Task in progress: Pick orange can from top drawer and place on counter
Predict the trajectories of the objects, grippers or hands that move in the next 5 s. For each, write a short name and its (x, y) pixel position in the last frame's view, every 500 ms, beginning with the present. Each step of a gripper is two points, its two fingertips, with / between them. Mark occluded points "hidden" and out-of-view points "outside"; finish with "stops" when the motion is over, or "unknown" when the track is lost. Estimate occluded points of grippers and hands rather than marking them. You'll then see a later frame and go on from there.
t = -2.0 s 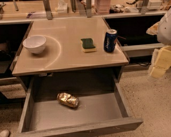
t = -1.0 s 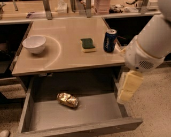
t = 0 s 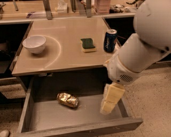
robot gripper with yellow fingers: (105, 113)/(104, 64) (86, 115)/(89, 72) (79, 116)/(83, 76) (70, 112)/(79, 78) (64, 107)/(75, 79) (61, 107)/(73, 80) (58, 111)/(69, 85) (55, 113)/(66, 88) (55, 113)/(66, 89) (55, 114)/(65, 91) (55, 116)/(65, 94)

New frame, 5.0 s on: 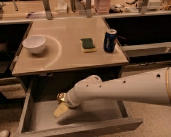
crumpled orange can: (68, 100) (66, 101) (63, 103) (66, 102) (72, 97) (77, 92) (82, 87) (84, 79) (82, 72) (78, 64) (69, 49)
robot gripper with yellow fingers: (55, 116)/(65, 94) (58, 112)/(64, 97) (60, 109)/(64, 100) (62, 107)/(66, 98) (69, 102)/(72, 93) (73, 97)/(77, 88) (78, 92)/(82, 82) (79, 84)/(83, 74) (78, 77)/(82, 67) (74, 69)/(78, 59) (65, 54)/(69, 45)

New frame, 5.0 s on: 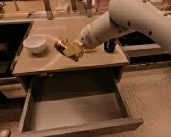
crumpled orange can: (69, 49) (62, 42) (59, 41) (59, 42) (60, 44) (62, 47) (62, 48) stops
robot gripper with yellow fingers: (65, 54)/(69, 45) (59, 47)/(62, 38) (56, 44)/(59, 36) (55, 44)/(59, 37) (56, 47)/(60, 39) (58, 49)/(61, 42) (58, 50)/(62, 42) (58, 50)/(62, 42) (59, 50)/(63, 42) (55, 51)/(65, 36) (53, 42)/(71, 27)

